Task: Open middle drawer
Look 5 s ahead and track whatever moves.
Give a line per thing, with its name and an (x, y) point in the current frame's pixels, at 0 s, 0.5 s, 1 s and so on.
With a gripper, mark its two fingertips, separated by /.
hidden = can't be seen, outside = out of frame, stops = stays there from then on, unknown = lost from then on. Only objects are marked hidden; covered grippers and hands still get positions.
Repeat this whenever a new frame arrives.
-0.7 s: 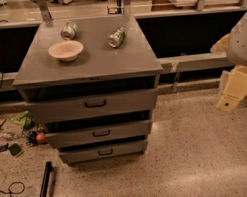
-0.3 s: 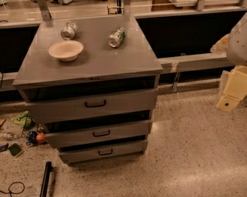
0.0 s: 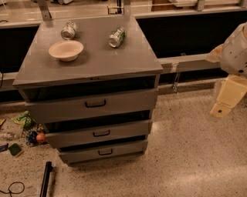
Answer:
gray drawer with black handle: (100, 130) (100, 130) (100, 130) (100, 130) (100, 130) (100, 130) (100, 130) (100, 131) (100, 132) (100, 135) (100, 140)
robot gripper: (215, 117)/(206, 58) (194, 135)/(183, 81) (178, 142)/(168, 93) (164, 144)/(155, 100) (151, 146)/(143, 107) (145, 146)/(137, 110) (138, 146)/(131, 113) (134, 144)/(128, 116) (134, 140)/(130, 120) (134, 139)/(132, 128) (134, 144)/(133, 137)

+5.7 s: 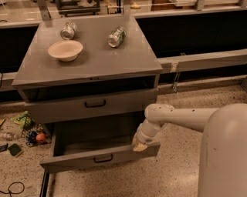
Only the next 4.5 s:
gray drawer with black handle: (100, 144) (100, 144) (100, 144) (100, 144) (100, 144) (100, 144) (100, 147) (101, 152) (101, 154) (101, 154)
robot gripper: (134, 150)/(133, 144) (133, 137)/(132, 133) (131, 132)/(130, 129) (130, 132)/(129, 130) (129, 138)/(128, 135) (130, 144)/(128, 141) (130, 152)/(129, 149) (130, 160)/(129, 158) (132, 159)/(131, 156) (134, 153)/(133, 151)

